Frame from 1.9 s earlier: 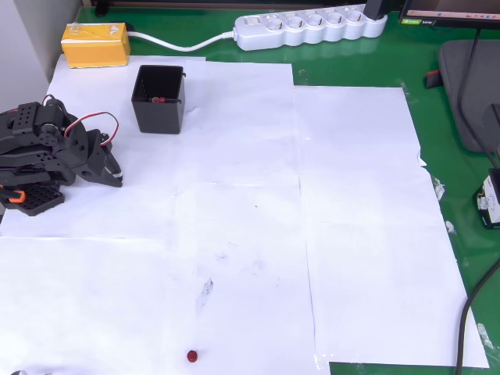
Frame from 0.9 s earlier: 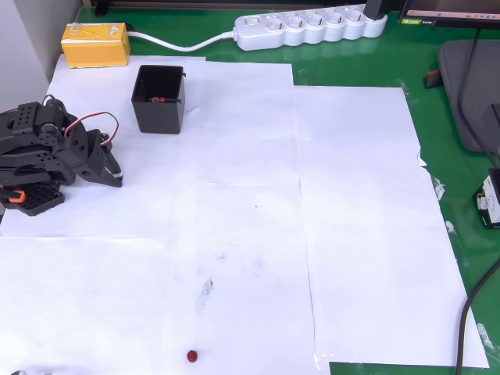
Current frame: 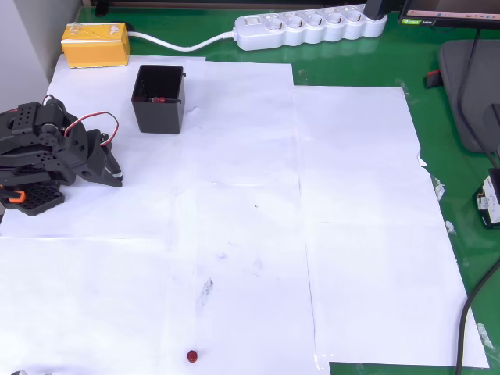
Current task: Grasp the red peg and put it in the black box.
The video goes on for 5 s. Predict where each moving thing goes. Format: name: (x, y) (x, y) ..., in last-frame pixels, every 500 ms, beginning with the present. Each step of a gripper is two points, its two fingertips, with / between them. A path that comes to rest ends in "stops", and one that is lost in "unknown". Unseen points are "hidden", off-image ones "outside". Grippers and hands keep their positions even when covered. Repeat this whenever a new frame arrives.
black robot gripper: (121, 186)/(121, 180) (120, 189)/(121, 183) (121, 187)/(122, 180) (160, 184)/(159, 178) (159, 213)/(159, 207) (157, 242)/(159, 235) (158, 277)/(161, 270) (159, 311)/(167, 302) (168, 327)/(192, 302) (174, 345)/(204, 314) (177, 359)/(208, 327)

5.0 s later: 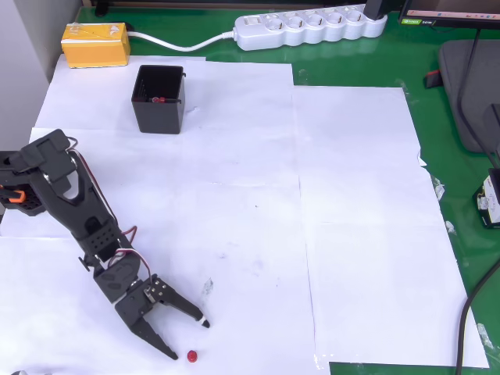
red peg: (192, 356) (192, 356) (192, 356) (192, 356) (192, 356) (192, 356) (192, 356) (192, 356) (190, 359) (198, 337) (205, 273)
black robot gripper: (177, 359)/(208, 327) (181, 366)/(213, 333) (183, 368)/(215, 335) (184, 369)/(216, 337) (185, 368)/(217, 336) (186, 367)/(218, 334) (186, 366)/(218, 334) (186, 366)/(211, 343) (186, 366)/(197, 355) (194, 345)/(204, 334) (200, 280)/(211, 271)

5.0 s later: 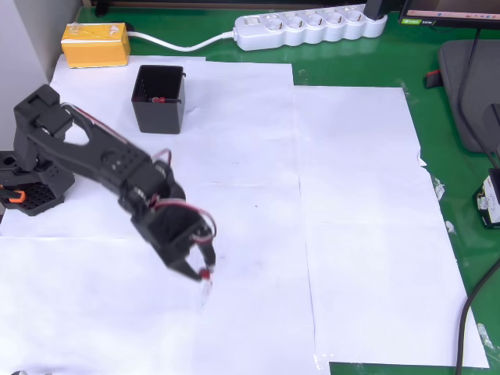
red peg: (205, 273) (184, 178) (177, 140) (169, 102) (163, 71) hidden hidden hidden hidden hidden hidden
black robot gripper: (200, 280)/(211, 271) (179, 184)/(189, 174) (172, 146)/(180, 135) (166, 108)/(171, 97) (160, 79)/(165, 62) (159, 92)/(170, 58) (145, 127)/(152, 103) (131, 163)/(134, 149) (120, 191)/(120, 185) stops

